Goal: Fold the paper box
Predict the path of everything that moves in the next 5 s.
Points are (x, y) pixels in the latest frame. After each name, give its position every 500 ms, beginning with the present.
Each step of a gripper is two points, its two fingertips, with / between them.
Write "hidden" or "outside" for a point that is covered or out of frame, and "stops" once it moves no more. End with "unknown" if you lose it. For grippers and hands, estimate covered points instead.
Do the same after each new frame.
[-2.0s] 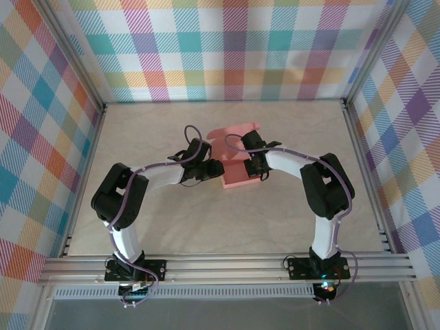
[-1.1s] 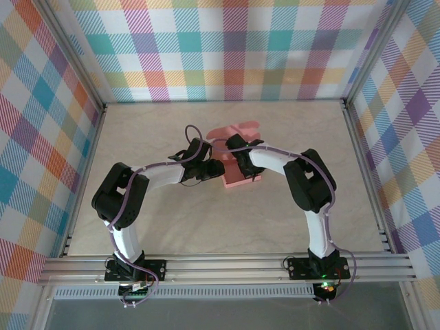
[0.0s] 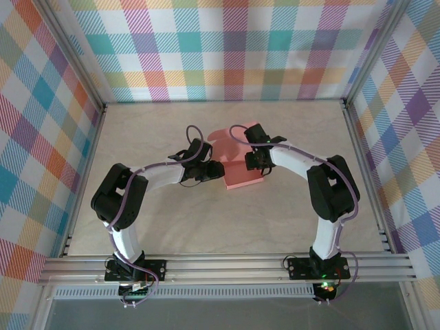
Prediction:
robot's left gripper: (215, 175)/(222, 173) (214, 176)/(222, 175) (216, 175)/(223, 174) (215, 176)/(222, 174) (215, 176)/(222, 174) (215, 173)/(222, 172) (210, 169)/(220, 167) (202, 166)/(217, 163) (196, 164)/(212, 161) (202, 150)/(215, 151) (215, 176)/(226, 176)
robot's right gripper: (251, 164)/(264, 162) (256, 165)/(261, 164) (258, 166)/(259, 166) (257, 165)/(258, 165) (258, 165)/(259, 165) (253, 166)/(263, 164) (255, 158)/(270, 157) (266, 173)/(275, 176) (258, 175)/(270, 178) (262, 150)/(276, 149) (264, 136)/(278, 134)

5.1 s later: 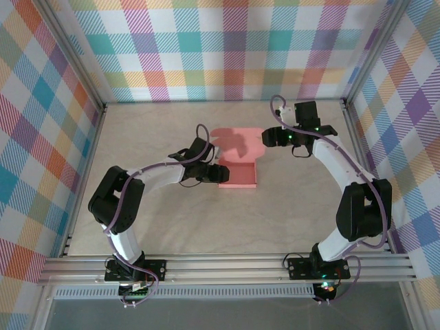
pink paper box: (237, 156) (237, 156) (237, 156) (237, 157) (236, 157) (236, 159) (234, 162) (231, 164) stops
robot's left gripper: (216, 177)/(227, 177) (205, 164)/(219, 166) (185, 160)/(199, 160) (183, 160)/(198, 161) (183, 160)/(198, 161) (183, 155)/(199, 155) (202, 131)/(211, 142) (205, 142)/(209, 149) (208, 144)/(210, 147) (207, 143)/(209, 145) (206, 138)/(210, 144)
robot's right gripper: (264, 138)/(277, 135) (265, 135)/(275, 128) (260, 136)/(263, 128) (261, 141)/(262, 138) (259, 143)/(259, 143) (257, 147)/(257, 147) (254, 155)/(254, 154) stops

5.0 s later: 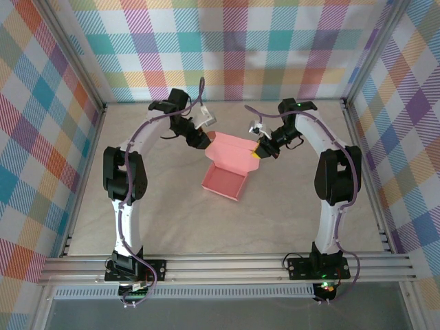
pink paper box: (230, 164) (230, 165) (229, 166) (223, 170) (218, 174) (213, 177) (214, 179) (214, 178) (214, 178) (219, 176) (223, 171)
robot's left gripper: (206, 138)/(210, 144) (204, 139)/(208, 147) (208, 140)/(210, 147) (205, 141)/(208, 148) (195, 137)/(200, 146) (191, 140)/(196, 151) (192, 153)/(193, 158) (192, 156)/(192, 156) (193, 160)/(193, 160) (199, 159)/(199, 159) (201, 159)/(201, 159)
robot's right gripper: (252, 156)/(252, 156) (253, 157)/(253, 157) (253, 158)/(253, 157) (253, 158)/(253, 158) (250, 160)/(250, 160) (238, 168)/(238, 168) (238, 169)/(238, 169) (238, 169)/(238, 169) (239, 169)/(239, 168) (242, 166)/(242, 166) (243, 160)/(243, 160)

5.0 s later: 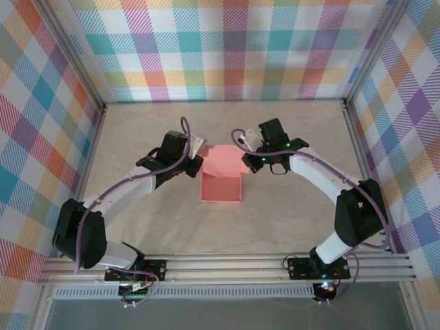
pink paper box: (223, 171) (225, 166) (227, 164) (229, 168) (231, 172) (232, 176) (233, 178) (234, 180) (234, 180) stops
robot's left gripper: (201, 159)/(201, 159) (204, 154)/(204, 154) (210, 152)/(210, 152) (212, 155)/(212, 155) (212, 160)/(212, 160) (213, 166)/(213, 166) (215, 168)/(215, 168) (214, 171)/(214, 171) (213, 172)/(213, 172) (215, 174)/(215, 174) (217, 176)/(217, 176)
robot's right gripper: (243, 160)/(243, 160) (243, 149)/(244, 149) (247, 154)/(247, 154) (249, 156)/(250, 156) (249, 162)/(249, 162) (250, 165)/(250, 165) (251, 168)/(251, 168) (251, 169)/(251, 169) (246, 172)/(251, 171) (245, 173)/(262, 170) (262, 156)/(283, 157)

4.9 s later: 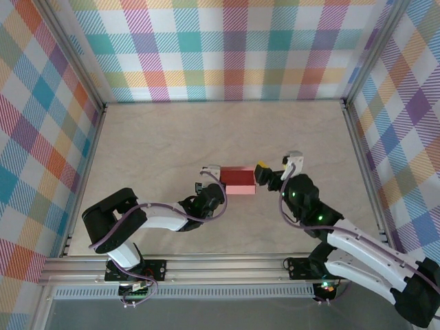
robot's left gripper: (216, 175)/(216, 175) (218, 181)/(219, 181) (211, 188)/(221, 193) (200, 194)/(221, 209) (185, 168)/(208, 172) (202, 179)/(219, 176) (206, 190)/(217, 187) (205, 190)/(218, 186) (205, 188)/(214, 185) stops
robot's right gripper: (260, 162)/(282, 160) (247, 169)/(266, 173) (246, 177)/(265, 181) (248, 175)/(267, 180) (248, 170)/(270, 176) (248, 172)/(262, 178) (251, 183)/(261, 187) (248, 178)/(260, 184) stops

